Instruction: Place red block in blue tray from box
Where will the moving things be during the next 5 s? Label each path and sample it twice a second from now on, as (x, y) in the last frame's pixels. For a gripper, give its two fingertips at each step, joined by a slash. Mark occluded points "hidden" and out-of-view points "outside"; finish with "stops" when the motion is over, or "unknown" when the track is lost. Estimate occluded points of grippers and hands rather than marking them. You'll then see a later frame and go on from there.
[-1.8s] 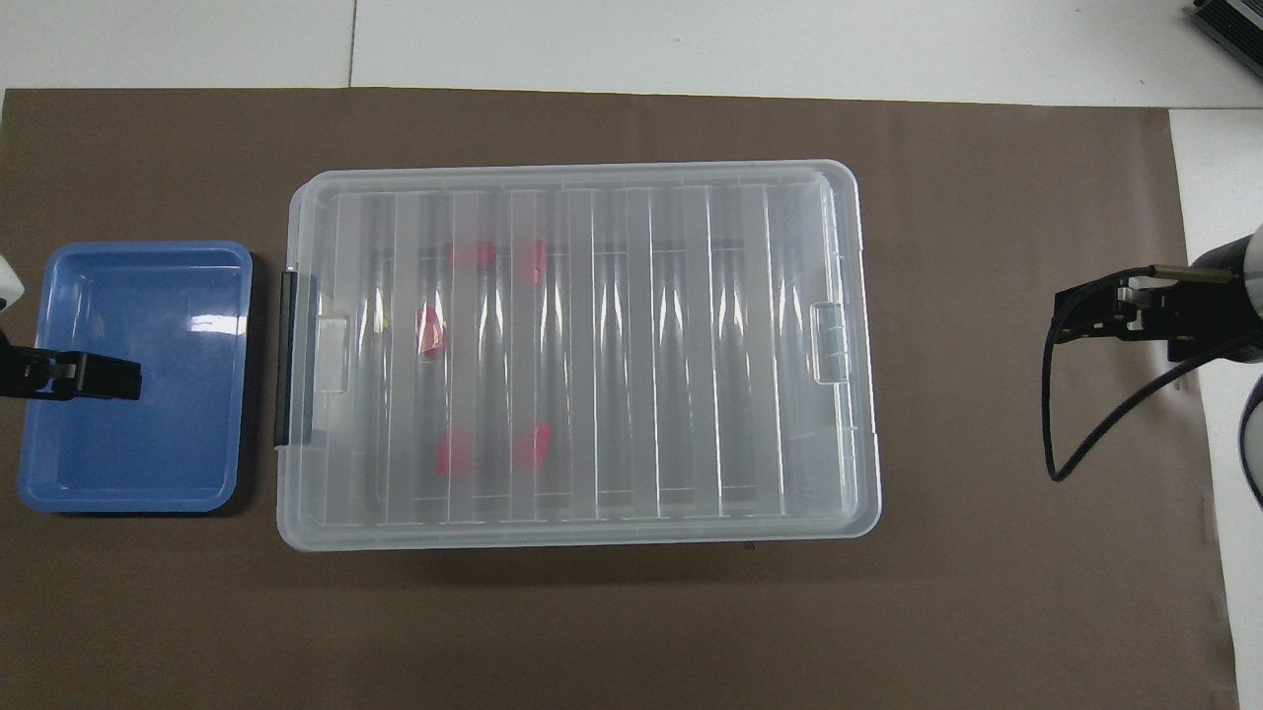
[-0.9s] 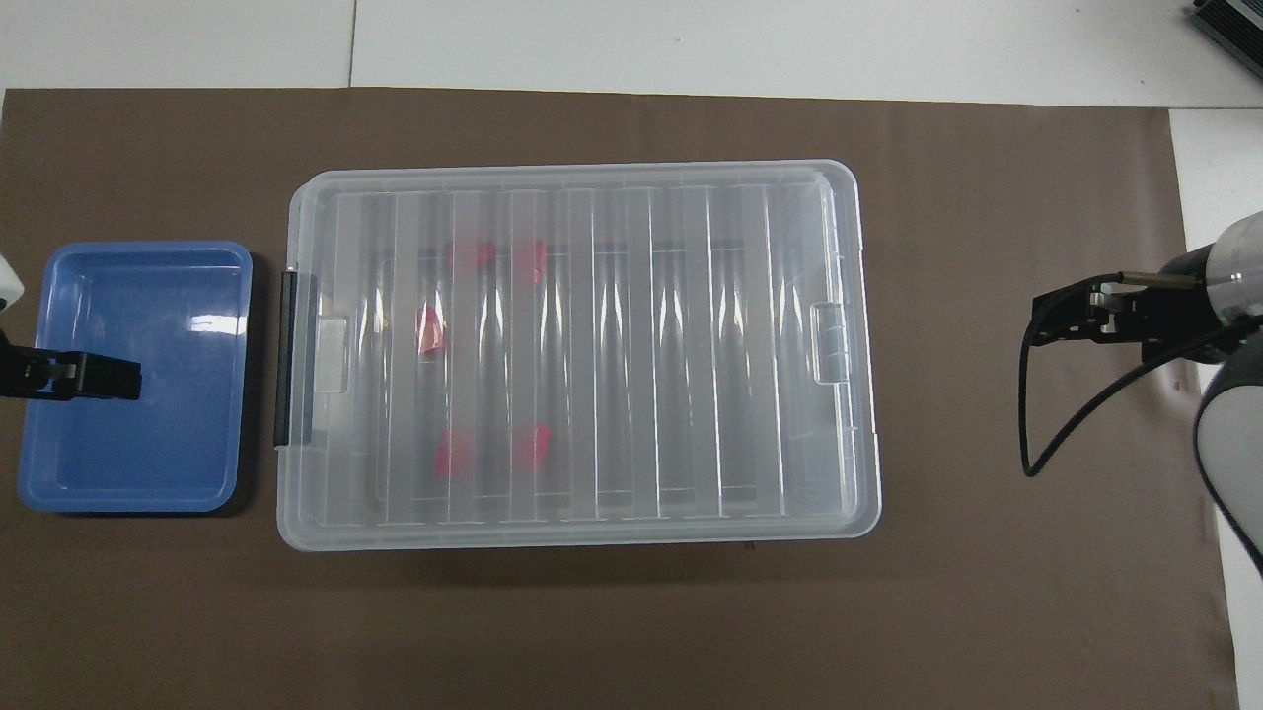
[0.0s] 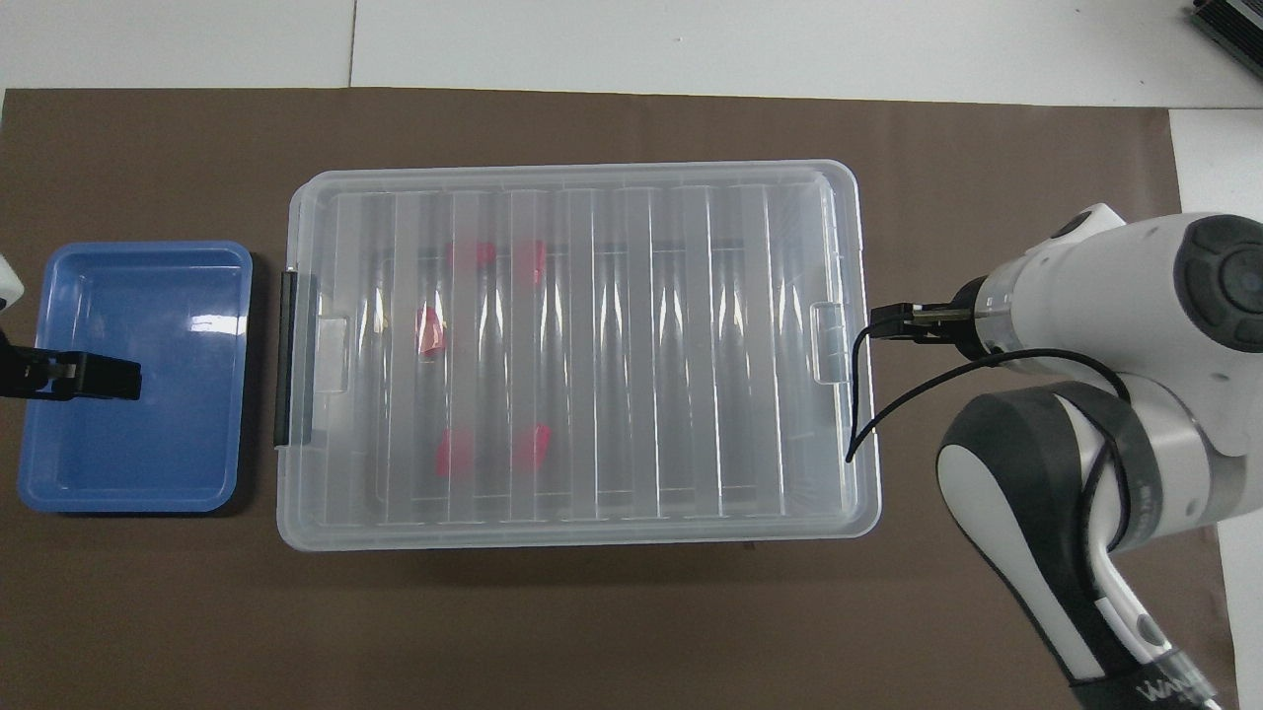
clear plastic box lid: (578, 355) (578, 355) (593, 354) (628, 352) (695, 352) (735, 352) (770, 351) (792, 351) (803, 351) stops
robot's left gripper: (126, 384)/(10, 382) (126, 384)/(10, 382) (126, 384)/(10, 382) (126, 384)/(10, 382) (126, 384)/(10, 382) (126, 387)/(11, 385) (149, 388)/(34, 383) (239, 341)/(136, 373) (356, 332)/(267, 366) (447, 330)/(371, 358) (447, 322)/(371, 343)
robot's right gripper: (967, 332)/(885, 328) (922, 330)/(843, 327) (932, 340)/(854, 335) (965, 336)/(888, 327) (1034, 348)/(955, 334) (1091, 351)/(1011, 342) (1117, 351)/(1037, 346) (1142, 355)/(1062, 348) (1149, 353)/(1066, 345) (1156, 345)/(1066, 338) (1113, 350)/(1016, 339)

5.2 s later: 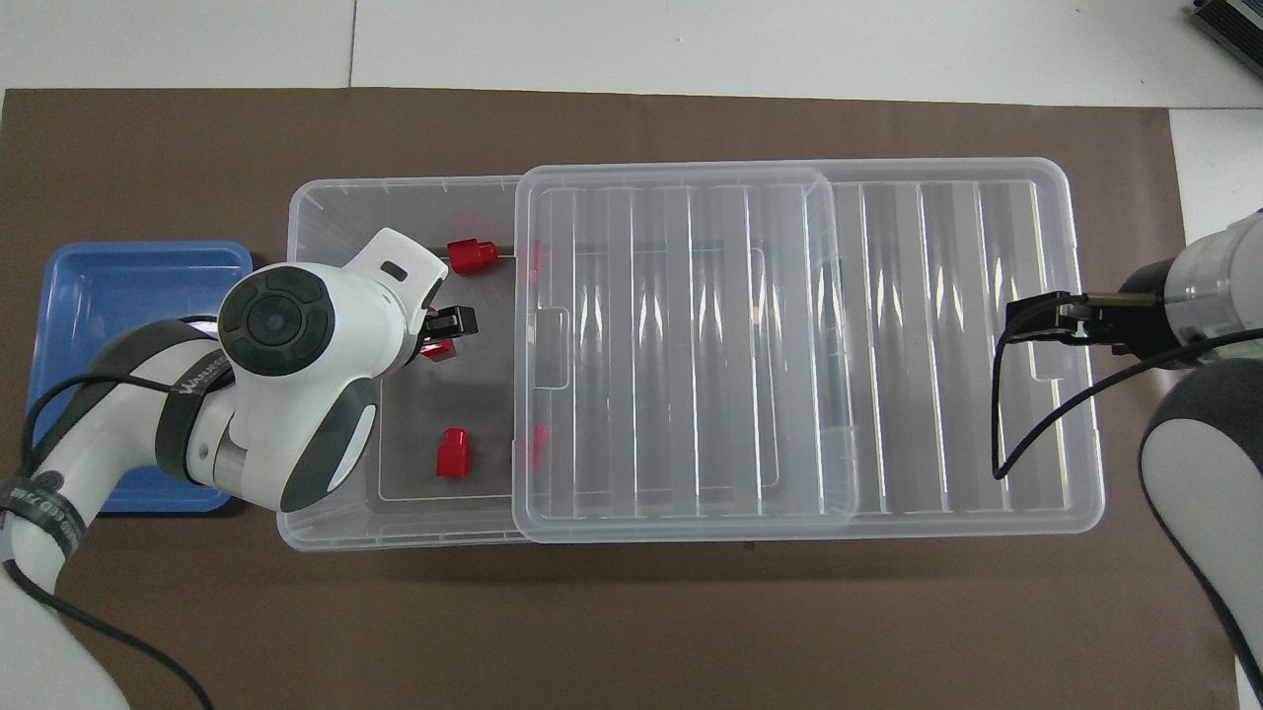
red block: (432, 333) (432, 333) (432, 333) (432, 333) (432, 333) (432, 333) (413, 337) (346, 349) (219, 358) (71, 356) (51, 356)
robot's left gripper: (452, 323)/(377, 339) (449, 325)/(378, 340) (459, 330)/(391, 343) (462, 327)/(395, 340) (456, 328)/(405, 338) (444, 331)/(420, 335) (420, 327)/(393, 332) (378, 349)/(346, 356) (236, 358)/(199, 362) (42, 368)/(4, 364) (64, 364)/(30, 360)
robot's right gripper: (1112, 341)/(1013, 331) (1142, 325)/(1035, 315) (1177, 322)/(1068, 309) (1180, 334)/(1070, 320) (1212, 342)/(1100, 325) (1210, 342)/(1099, 324) (1207, 342)/(1097, 324) (1196, 337)/(1089, 319) (1180, 341)/(1075, 324) (1174, 359)/(1070, 342) (1182, 359)/(1078, 341)

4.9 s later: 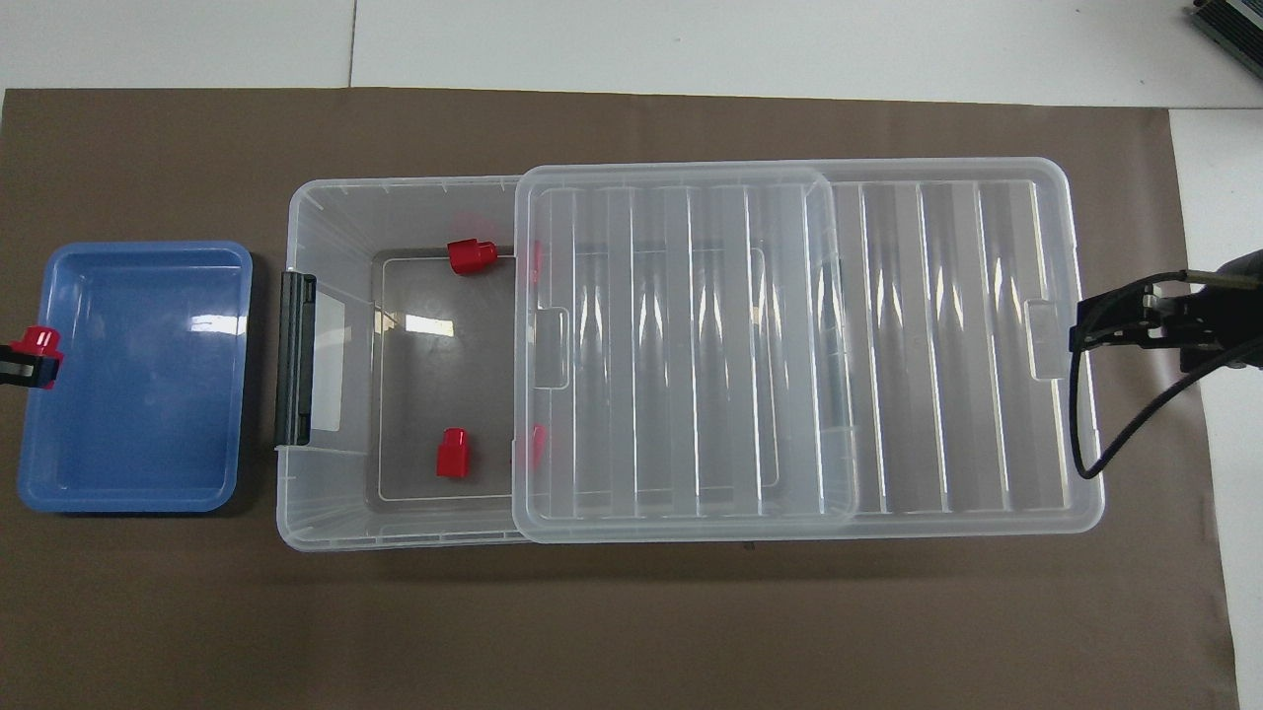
red block: (34, 357) (118, 351) (153, 361) (177, 368) stops
robot's left gripper: (41, 368)/(6, 363) (128, 359)/(98, 357) (161, 373)/(133, 372) (191, 373)/(165, 373) (196, 372)/(162, 372) (208, 367)/(137, 367) (147, 343)/(65, 342) (71, 361)/outside (92, 351)/outside (174, 339)/(70, 347) (153, 320)/(49, 329)
robot's right gripper: (1181, 359)/(1077, 341) (1185, 356)/(1080, 337) (1191, 350)/(1085, 331) (1195, 349)/(1087, 331) (1196, 349)/(1088, 331) (1200, 349)/(1092, 331) (1200, 351)/(1092, 333) (1187, 349)/(1091, 333) (1153, 326)/(1146, 324) (1123, 306)/(1122, 305) (1098, 313)/(1097, 313)

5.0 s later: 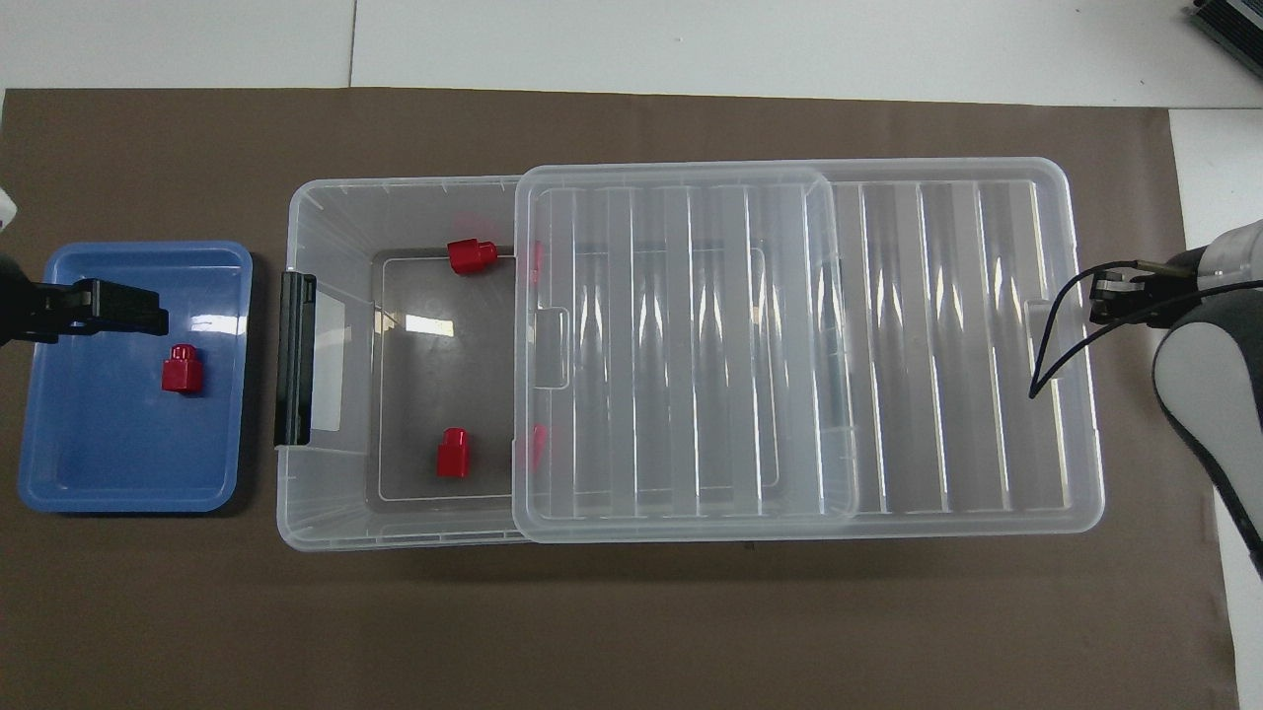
clear plastic box lid: (803, 351) (770, 351) (711, 352) (645, 355) (615, 355) (589, 355) (579, 355) stops
robot's left gripper: (154, 321)/(51, 330) (122, 316)/(14, 326) (148, 313)/(41, 320) (133, 313)/(23, 320) stops
robot's right gripper: (1101, 313)/(1100, 312) (1045, 316)/(1045, 316) (980, 333)/(979, 333) (925, 348)/(925, 348) (897, 363)/(896, 363) (875, 371)/(874, 371) (869, 373)/(869, 373) (869, 373)/(868, 373) (953, 351)/(941, 350) (1083, 343)/(999, 330) (1184, 334)/(1079, 319)

